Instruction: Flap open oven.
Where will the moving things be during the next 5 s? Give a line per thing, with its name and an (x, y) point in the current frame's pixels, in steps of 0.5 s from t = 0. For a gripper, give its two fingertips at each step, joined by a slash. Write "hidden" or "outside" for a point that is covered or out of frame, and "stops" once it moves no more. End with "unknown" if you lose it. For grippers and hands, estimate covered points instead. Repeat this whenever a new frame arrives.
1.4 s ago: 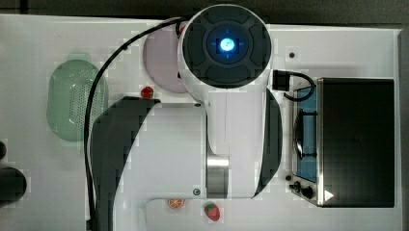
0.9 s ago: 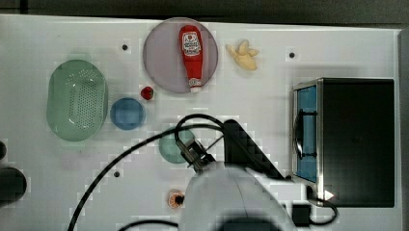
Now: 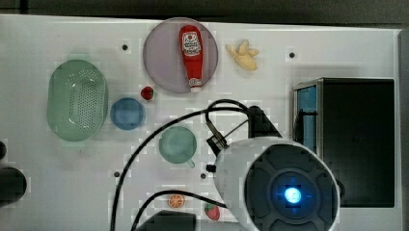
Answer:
blue oven door with black handle: (305, 133) (305, 133) (305, 133) (305, 133) (305, 133) (305, 133) (305, 133) (299, 133) (282, 133) (273, 132) (271, 132)
gripper: (234, 172)/(225, 159) (257, 168)/(247, 158) (313, 150)/(301, 145) (333, 145)/(321, 142) (325, 141)/(314, 139) (315, 142)/(305, 140) (316, 139)/(305, 138) (293, 135)/(283, 136) (265, 131)/(256, 133) (249, 137)/(241, 138) (239, 135)/(231, 134)

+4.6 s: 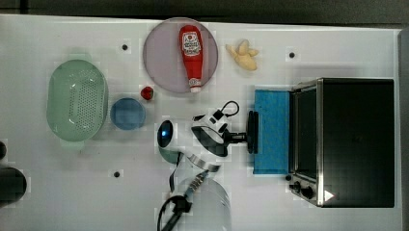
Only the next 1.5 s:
gripper: (245, 140)/(238, 140) (233, 135)/(226, 133) (224, 122)/(216, 115) (229, 129)/(221, 118)

